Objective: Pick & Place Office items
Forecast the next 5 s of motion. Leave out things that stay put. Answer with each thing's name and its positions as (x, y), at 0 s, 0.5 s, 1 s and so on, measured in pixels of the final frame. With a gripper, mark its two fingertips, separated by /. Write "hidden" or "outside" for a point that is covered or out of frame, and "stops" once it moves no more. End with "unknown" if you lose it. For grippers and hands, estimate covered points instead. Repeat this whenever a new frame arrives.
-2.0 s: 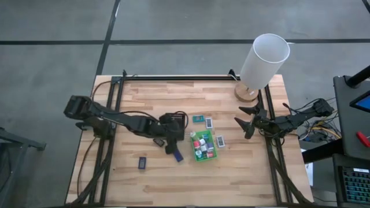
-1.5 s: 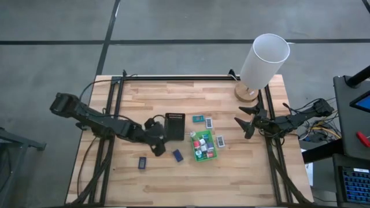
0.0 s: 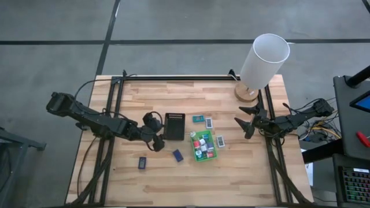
robot's left gripper: (166, 126)/(169, 133) (163, 123)/(167, 131) (163, 120)/(166, 128) (158, 115)/(162, 121) (151, 117)/(156, 122) (148, 121)/(154, 125) (149, 115)/(154, 121) (149, 116)/(154, 123) (158, 122)/(159, 130) (159, 131)/(158, 139) (160, 135)/(158, 143)

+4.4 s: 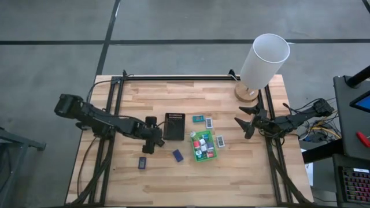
black eraser: (158, 142) (158, 142) (159, 142) (159, 142) (159, 140) (158, 138) (157, 136) (159, 126) (166, 123) (171, 126) (174, 130)
robot's left gripper: (159, 131)/(158, 139) (160, 135)/(158, 143) (162, 138)/(159, 146) (162, 139)/(160, 146) (162, 139)/(161, 144) (161, 138)/(160, 143) (159, 133)/(159, 139) (160, 123)/(161, 129) (165, 117)/(166, 123) (174, 120)/(175, 127) (177, 126)/(177, 132)

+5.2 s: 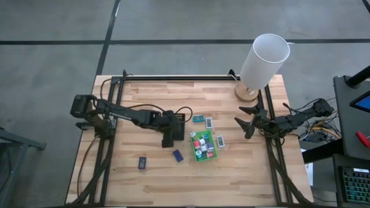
robot's left gripper: (177, 128)/(177, 134) (176, 130)/(177, 136) (176, 129)/(177, 137) (172, 125)/(175, 132) (158, 122)/(164, 126) (150, 136)/(157, 139) (144, 148)/(152, 150) (140, 159)/(149, 160) (138, 160)/(148, 160) stops

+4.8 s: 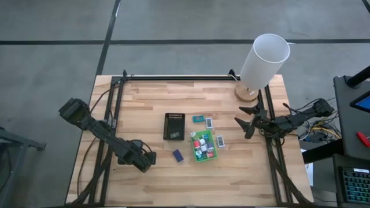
robot's left gripper: (138, 161)/(147, 161) (139, 161)/(145, 161) (141, 160)/(147, 160) (143, 154)/(149, 155) (155, 129)/(160, 131) (167, 113)/(171, 116) (172, 118)/(175, 122) (172, 124)/(175, 128) (174, 121)/(178, 127) (181, 124)/(181, 133) (182, 145)/(178, 153)

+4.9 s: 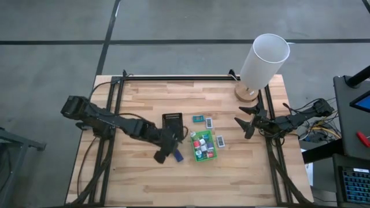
blue eraser: (178, 155) (178, 155) (178, 155) (178, 155) (178, 155) (178, 155) (179, 154) (180, 148) (175, 131) (175, 125) (175, 121)
robot's left gripper: (183, 142)/(178, 151) (183, 154)/(178, 161) (183, 156)/(177, 163) (183, 154)/(177, 161) (181, 153)/(176, 159) (182, 153)/(178, 158) (182, 152)/(178, 157) (183, 146)/(180, 152) (175, 127)/(176, 133) (173, 119)/(175, 124) (173, 119)/(175, 124)

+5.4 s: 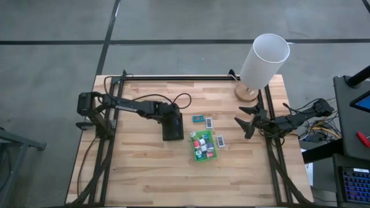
robot's left gripper: (173, 120)/(175, 126) (173, 119)/(176, 126) (174, 115)/(176, 123) (184, 110)/(185, 118) (188, 105)/(189, 114) (192, 108)/(193, 116) (196, 109)/(196, 118) (199, 112)/(199, 120) (198, 113)/(198, 121) (196, 116)/(196, 124) (196, 116)/(196, 123)

